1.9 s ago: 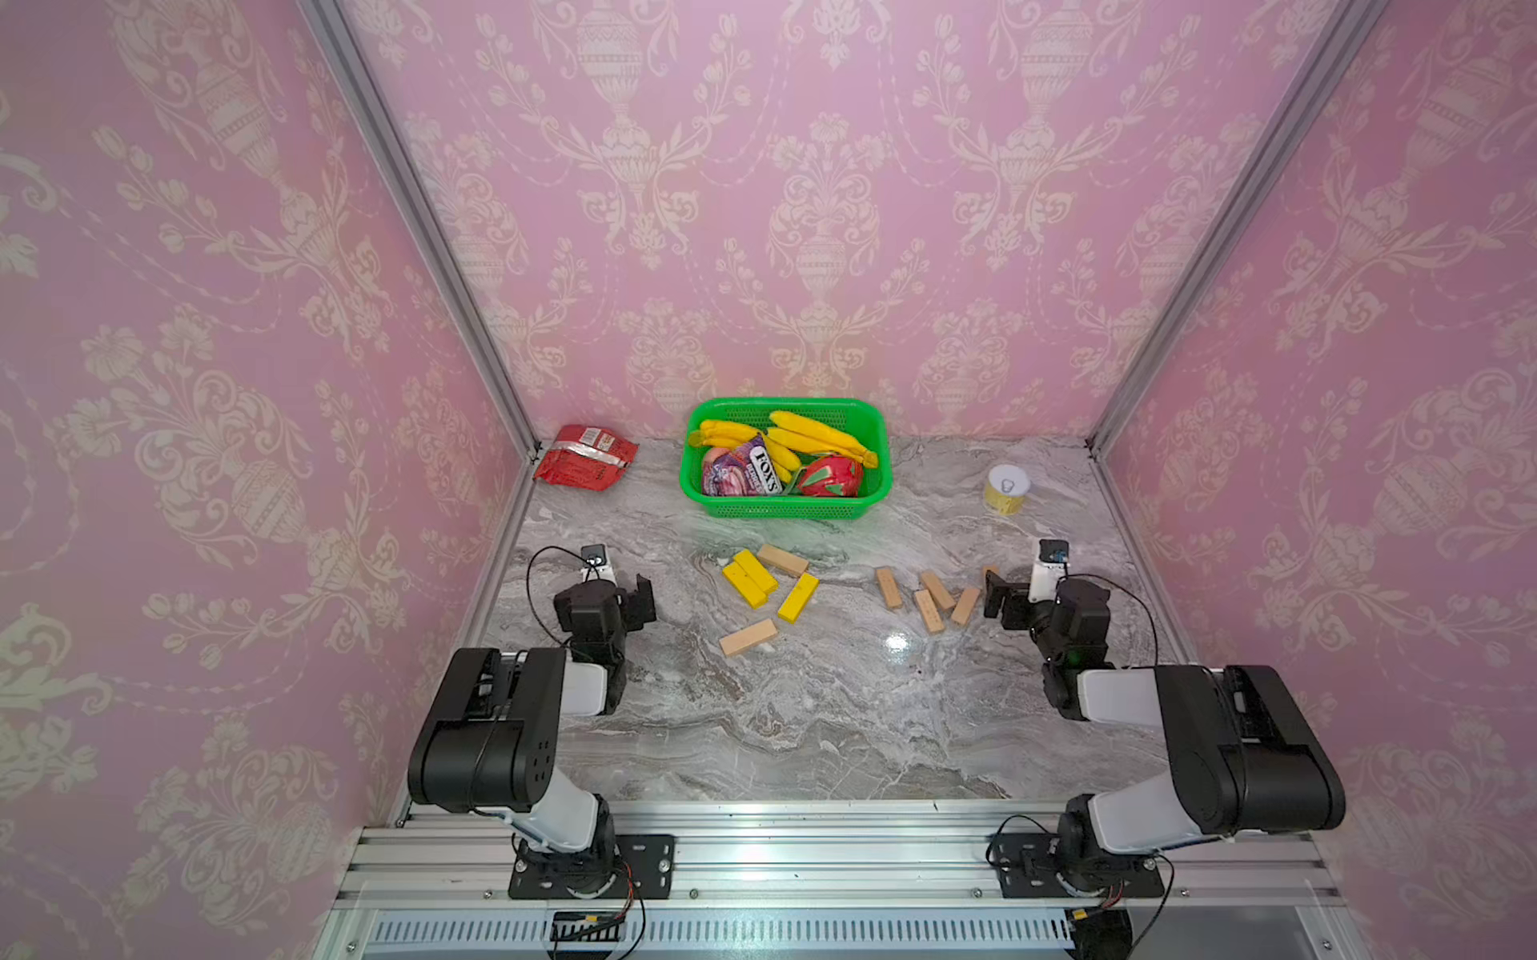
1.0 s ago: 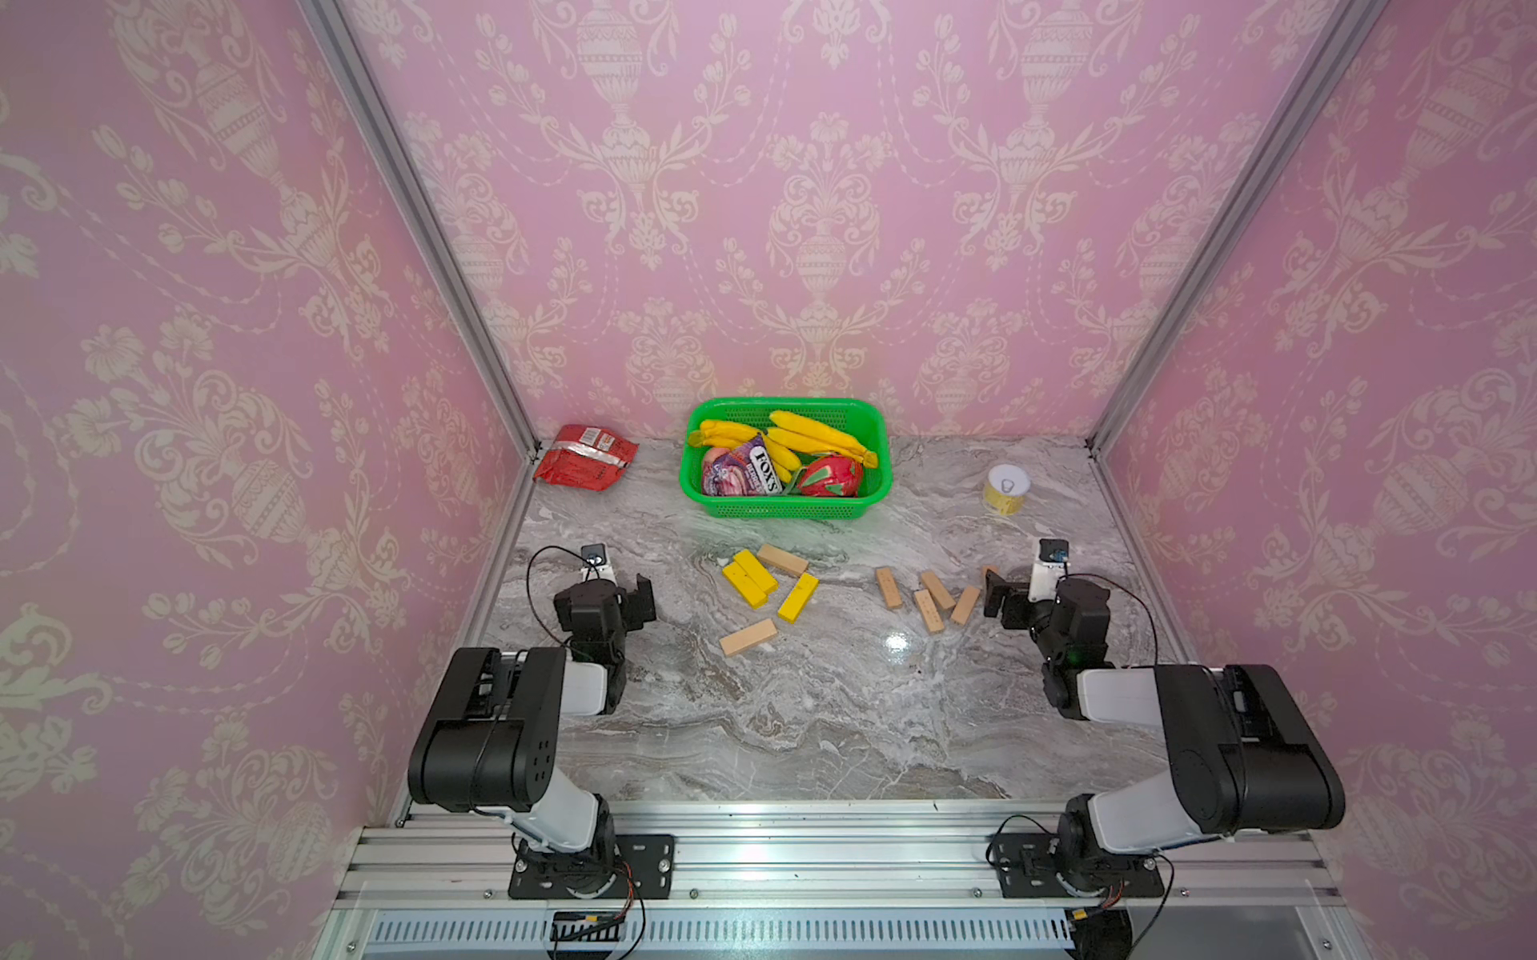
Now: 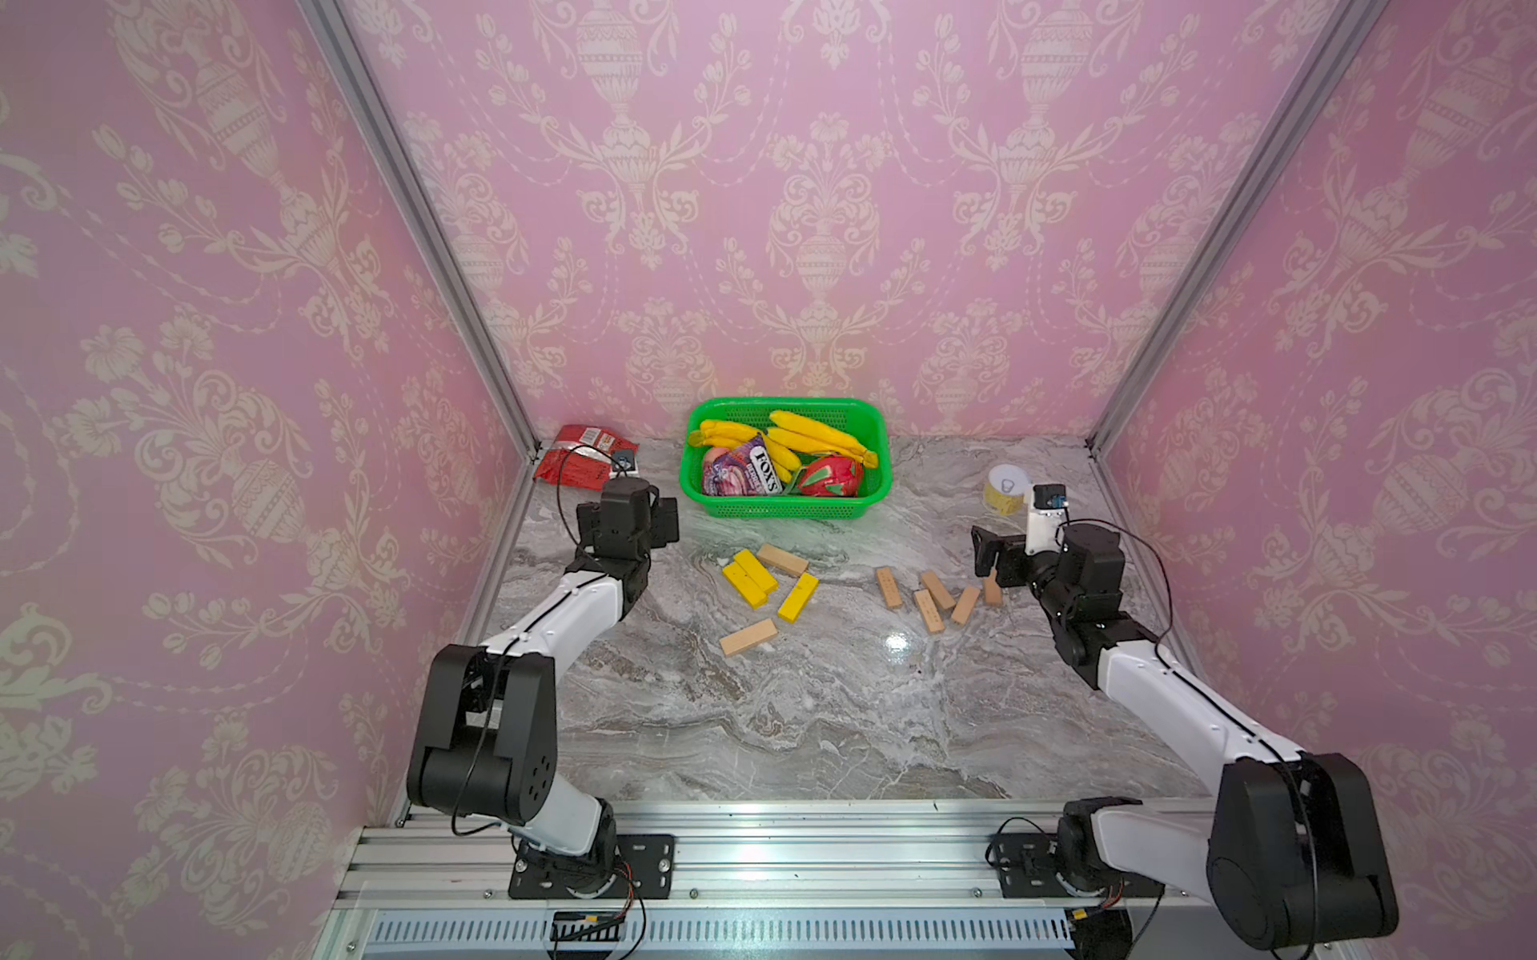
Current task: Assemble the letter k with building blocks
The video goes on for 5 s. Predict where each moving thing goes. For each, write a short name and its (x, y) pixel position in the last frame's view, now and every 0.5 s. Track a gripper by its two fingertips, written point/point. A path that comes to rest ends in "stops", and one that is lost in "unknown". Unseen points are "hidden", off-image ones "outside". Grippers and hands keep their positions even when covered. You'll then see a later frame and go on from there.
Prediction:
natural wooden block: (749, 636) (749, 636) (749, 636) (749, 636) (749, 636) (749, 636) (749, 637) (749, 638) (749, 638) (739, 630) (710, 610)
robot's left gripper: (600, 508)/(660, 504) (653, 543)/(712, 542) (698, 608)/(743, 616) (707, 612)/(742, 628) (722, 618)/(753, 638) (729, 619)/(758, 639) (732, 623)/(759, 642) (736, 630)/(758, 647) (741, 636)/(755, 646) (732, 627)/(747, 636) (707, 600)/(725, 606)
robot's right gripper: (974, 530)/(1033, 525) (919, 573)/(968, 573) (855, 591)/(903, 594) (865, 626)/(913, 641) (861, 633)/(906, 648) (861, 635)/(906, 650) (861, 636)/(906, 651) (861, 636)/(906, 651) (861, 638)/(906, 653) (845, 625)/(891, 638) (796, 601)/(842, 611)

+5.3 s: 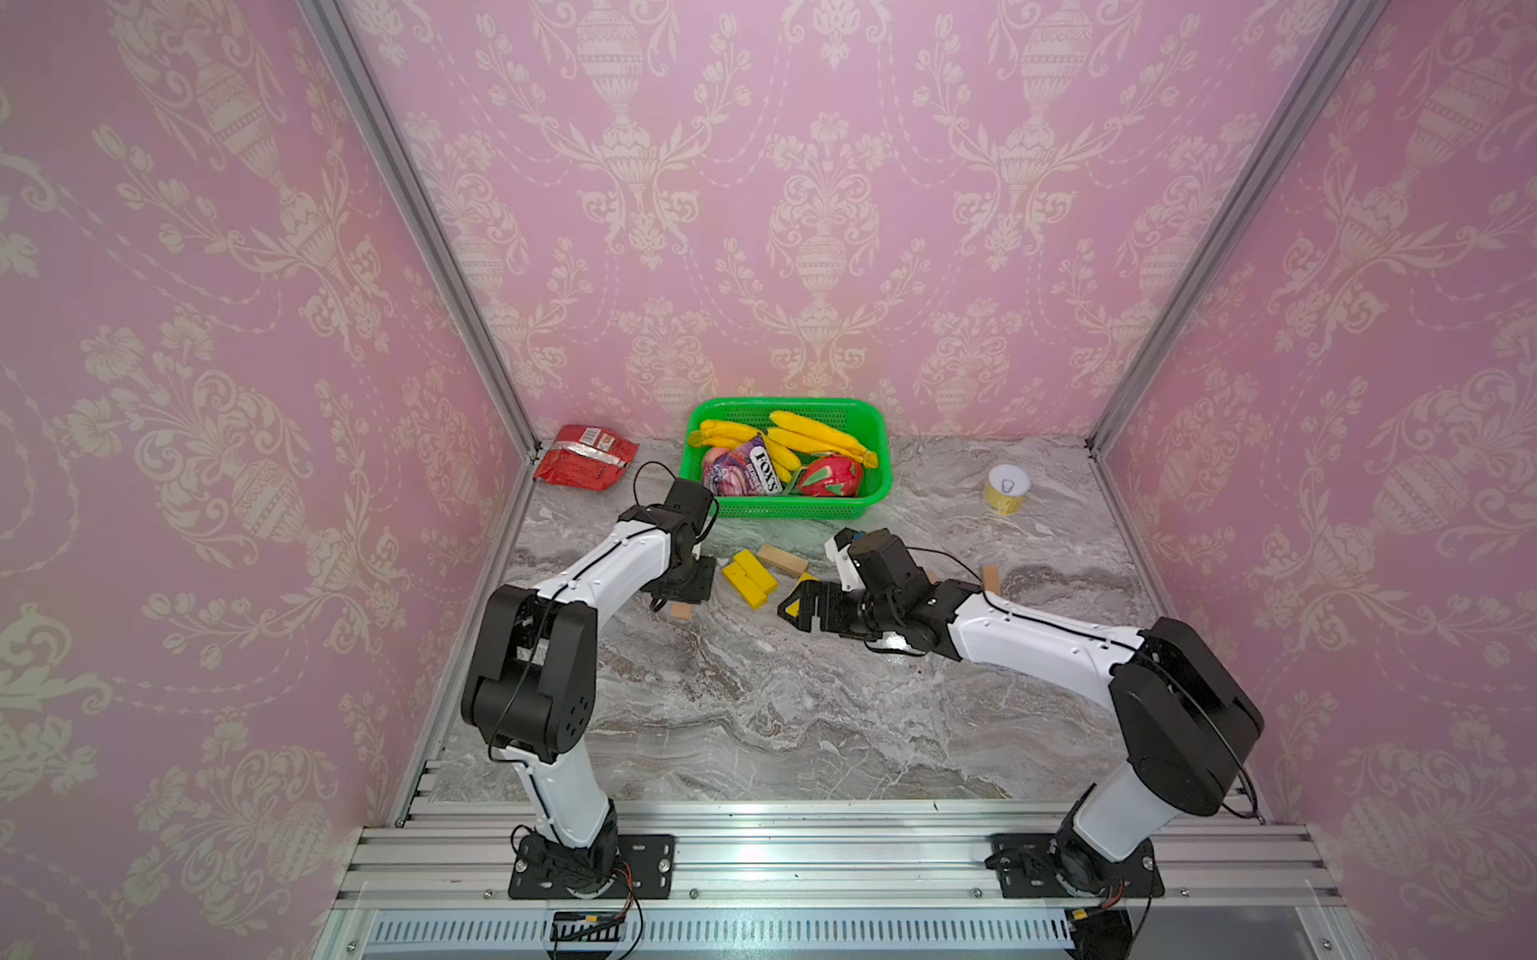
robot's right gripper: (779, 610)/(825, 618) (768, 607)/(813, 615) (761, 601)/(805, 609) (750, 589)/(794, 596) (753, 583)/(795, 592) (753, 580)/(795, 589) (760, 597)/(802, 606) (760, 596)/(802, 605) (762, 598)/(803, 608) (762, 597)/(803, 606) (779, 596)/(823, 603)

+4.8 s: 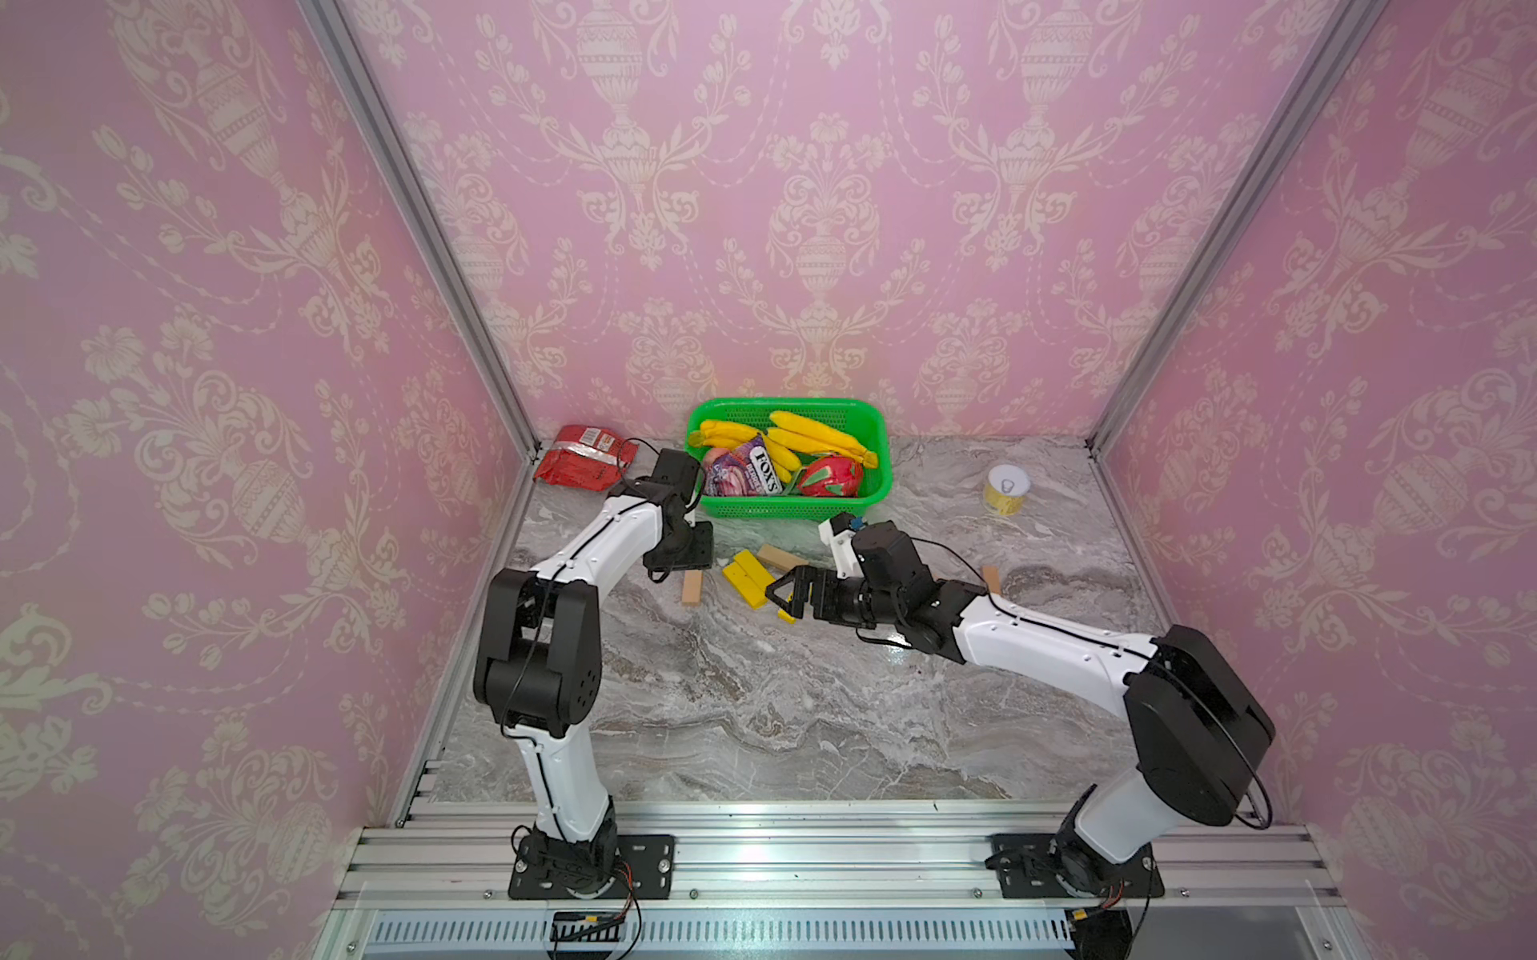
yellow block: (745, 583) (745, 583) (745, 583) (745, 584) (745, 586) (739, 591) (734, 597) (730, 604) (721, 613) (710, 625) (694, 643)
robot's left gripper: (680, 563)/(707, 561) (708, 600)/(736, 597) (727, 595)/(753, 589) (731, 586)/(756, 580) (730, 589)/(754, 583) (728, 588)/(751, 580) (722, 592)/(742, 585) (724, 595)/(740, 591) (717, 606)/(735, 603) (703, 620)/(721, 619) (684, 633)/(703, 632)
robot's right gripper: (767, 591)/(810, 599) (805, 622)/(852, 628) (806, 650)/(856, 655) (781, 589)/(825, 599) (802, 589)/(839, 601) (805, 590)/(842, 602) (804, 590)/(841, 602) (804, 590)/(841, 602) (803, 595)/(841, 608) (778, 603)/(817, 617) (758, 625)/(797, 638)

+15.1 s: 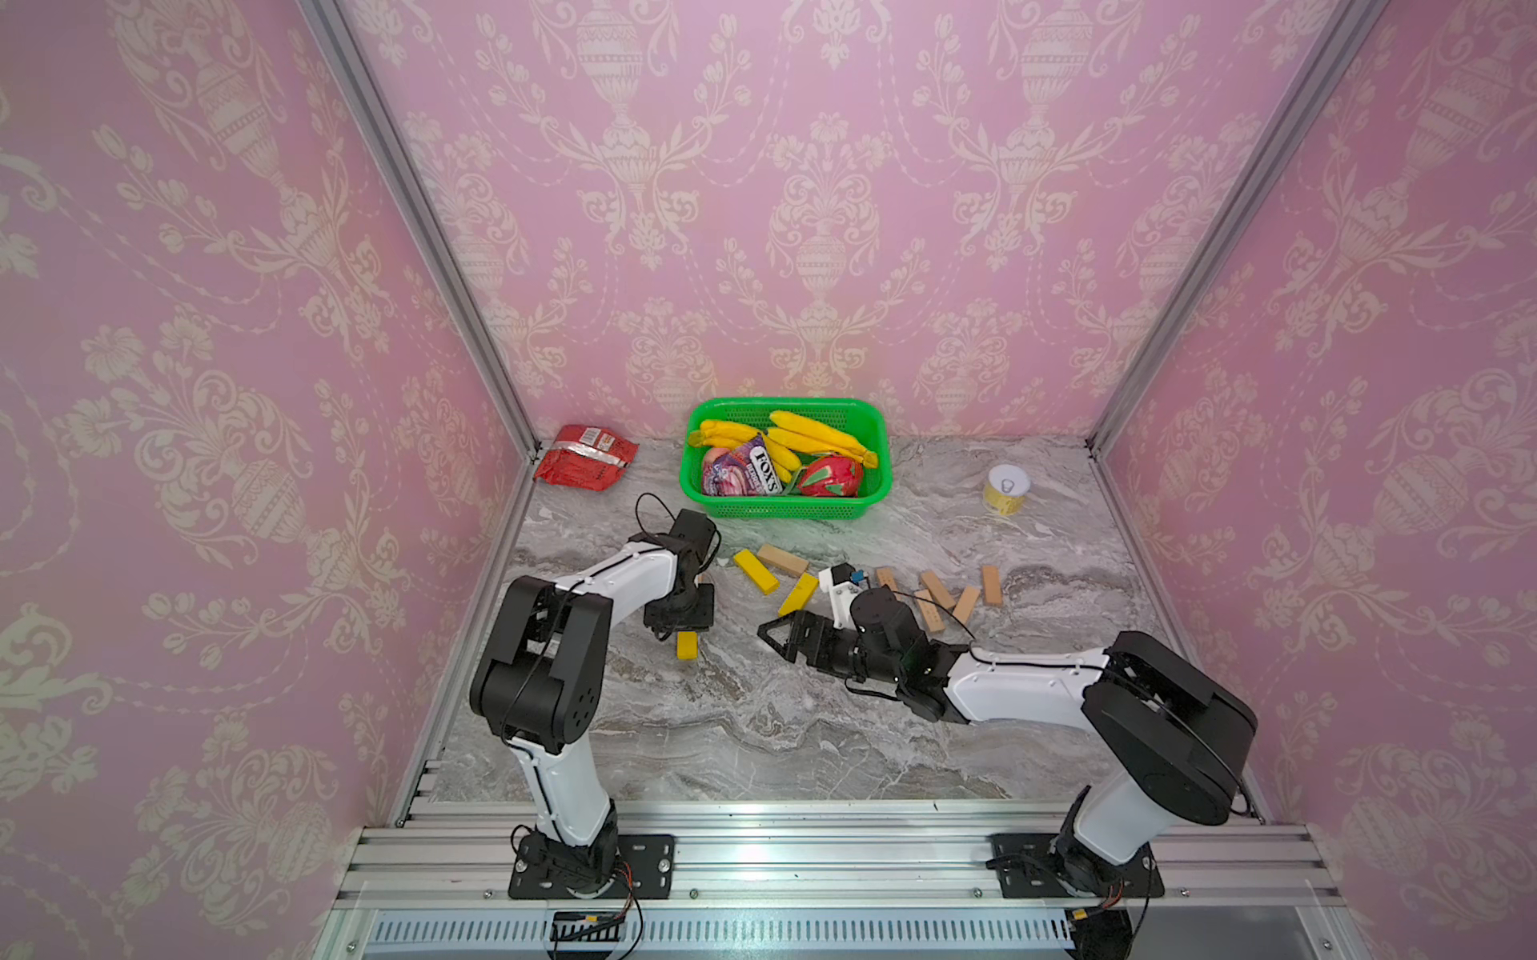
robot's left gripper: (674, 626)/(699, 626) (676, 626)/(695, 626) (677, 626)/(695, 626) (679, 624)/(698, 624) (681, 626)/(700, 625) (681, 626)/(702, 625) (679, 625)/(703, 624) (688, 599)/(715, 598) (728, 570)/(753, 564) (742, 574)/(765, 567) (749, 578)/(771, 571)
robot's right gripper: (760, 630)/(795, 643) (759, 630)/(795, 643) (759, 631)/(794, 645) (759, 631)/(794, 645) (759, 631)/(794, 645) (759, 631)/(794, 645) (759, 631)/(794, 645) (760, 629)/(798, 642) (798, 621)/(838, 627) (812, 609)/(847, 617) (816, 601)/(853, 617)

